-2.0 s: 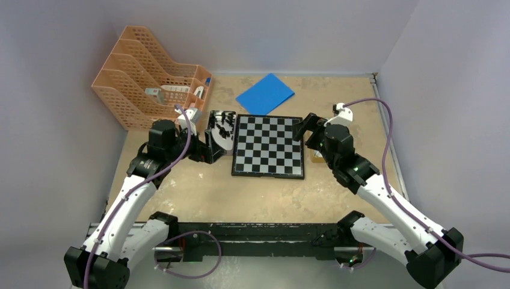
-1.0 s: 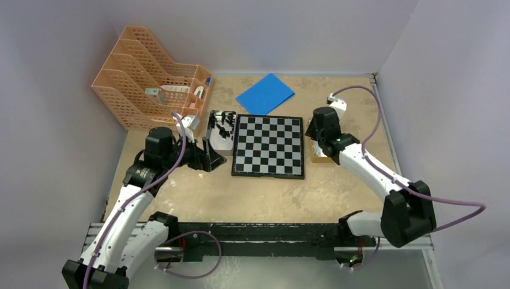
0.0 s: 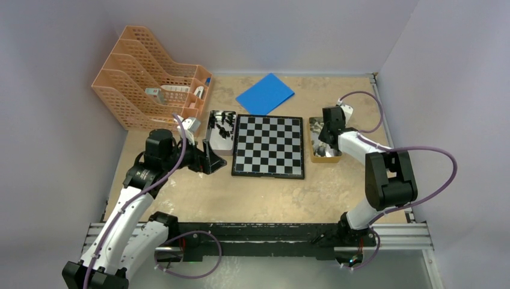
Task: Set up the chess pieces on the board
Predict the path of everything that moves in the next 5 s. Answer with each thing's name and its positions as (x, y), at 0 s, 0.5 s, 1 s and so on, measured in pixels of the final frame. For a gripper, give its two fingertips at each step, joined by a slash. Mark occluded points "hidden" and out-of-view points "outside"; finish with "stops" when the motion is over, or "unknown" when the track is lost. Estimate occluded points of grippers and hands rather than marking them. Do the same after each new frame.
robot's right gripper: (325, 137)/(328, 138) (325, 137)/(330, 139) (326, 138)/(330, 140) (326, 140)/(329, 141) (327, 140)/(328, 141) (329, 137)/(330, 137) (312, 114)/(312, 114) (296, 121)/(297, 121) stops

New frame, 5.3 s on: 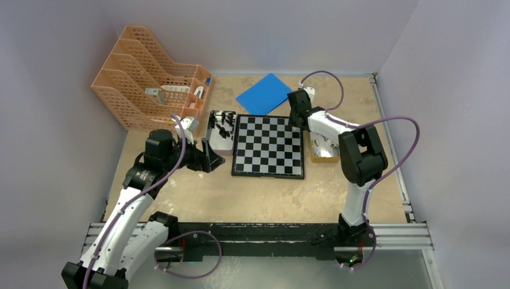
robot's right gripper: (294, 121)/(298, 122) (298, 109)/(302, 110) (317, 123)/(322, 125) (320, 132)/(324, 134) (314, 137)/(317, 138) (313, 137)/(316, 139) (316, 138)/(317, 138) (315, 138)/(318, 139) (318, 138)/(319, 138) (309, 120)/(310, 120) (288, 120)/(289, 120)

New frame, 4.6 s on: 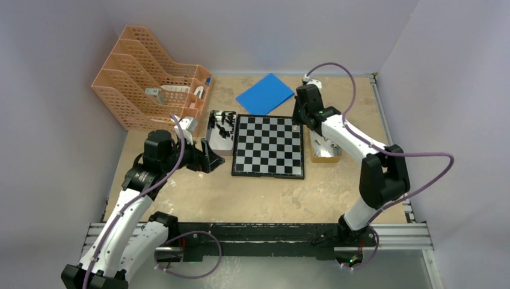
robot's right gripper: (297, 116)/(298, 116) (286, 122)/(287, 122) (286, 123)/(286, 123) (287, 124)/(287, 124) (288, 124)/(288, 124) (288, 124)/(290, 124) (286, 118)/(289, 118) (299, 113)/(303, 114) (319, 129)/(324, 130) (316, 135)/(321, 136) (316, 138)/(321, 139)

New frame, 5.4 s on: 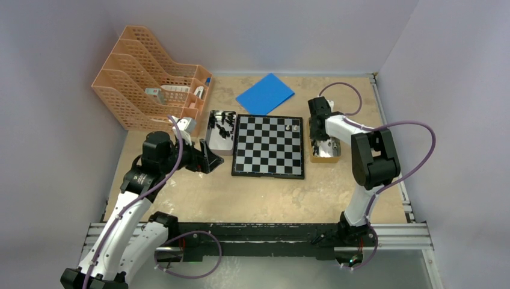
tall white chess piece: hidden hidden (287, 123) (278, 122) (270, 120) (269, 118) (267, 120) (267, 122) (267, 122) (267, 124) (266, 128)
robot's left gripper: (206, 154)/(223, 159) (209, 155)/(224, 159) (224, 134)/(234, 135) (255, 129)/(263, 133) (268, 121)/(274, 127) (270, 122)/(271, 123) (267, 123)/(268, 124) (267, 125)/(269, 128) (266, 124)/(270, 128) (267, 126)/(268, 126) (265, 130)/(269, 134)
robot's right gripper: (317, 138)/(320, 139) (321, 130)/(324, 131) (301, 115)/(303, 116) (275, 118)/(275, 120) (270, 115)/(270, 117) (270, 114)/(270, 116) (268, 115)/(268, 117) (267, 118)/(267, 120) (267, 117)/(267, 119) (267, 118)/(267, 120) (268, 125)/(268, 127)

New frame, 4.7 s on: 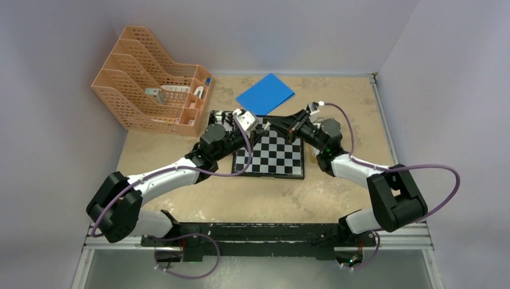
tall white chess piece: (267, 125) (265, 130) (265, 130) (265, 131) (266, 130) (266, 132) (263, 142) hidden hidden hidden hidden
robot's left gripper: (267, 129)/(267, 130) (267, 124)/(272, 130) (266, 125)/(272, 133) (265, 129)/(271, 137) (267, 132)/(269, 134) (267, 133)/(269, 135) (261, 144)/(262, 146) (251, 144)/(253, 145) (258, 128)/(260, 129) (254, 133)/(256, 134) (252, 133)/(255, 134)
robot's right gripper: (268, 122)/(268, 124) (267, 129)/(267, 131) (266, 130)/(266, 132) (266, 127)/(265, 129) (266, 125)/(266, 127) (268, 128)/(268, 132) (271, 138)/(272, 145) (279, 133)/(284, 135) (289, 131)/(302, 132) (291, 127)/(308, 129) (290, 128)/(307, 130)

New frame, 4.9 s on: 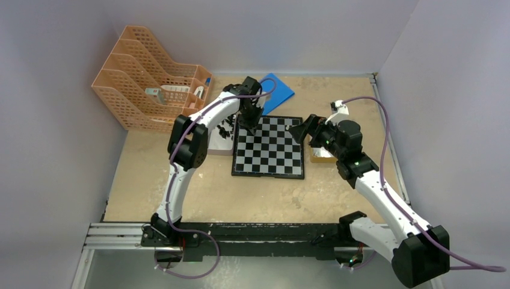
robot's left gripper: (253, 133)/(255, 134) (253, 133)/(256, 134) (255, 129)/(258, 131) (256, 122)/(258, 122) (254, 115)/(256, 116) (251, 120)/(252, 120) (251, 120)/(252, 121) (251, 120)/(253, 121) (250, 118)/(254, 120) (251, 110)/(258, 113) (240, 106)/(255, 112)
robot's right gripper: (290, 128)/(307, 130) (290, 128)/(307, 130) (290, 128)/(307, 130) (290, 128)/(307, 130) (290, 129)/(307, 130) (290, 129)/(307, 130) (290, 128)/(307, 129) (290, 128)/(307, 129) (290, 128)/(307, 129) (292, 128)/(309, 131) (302, 112)/(322, 119)

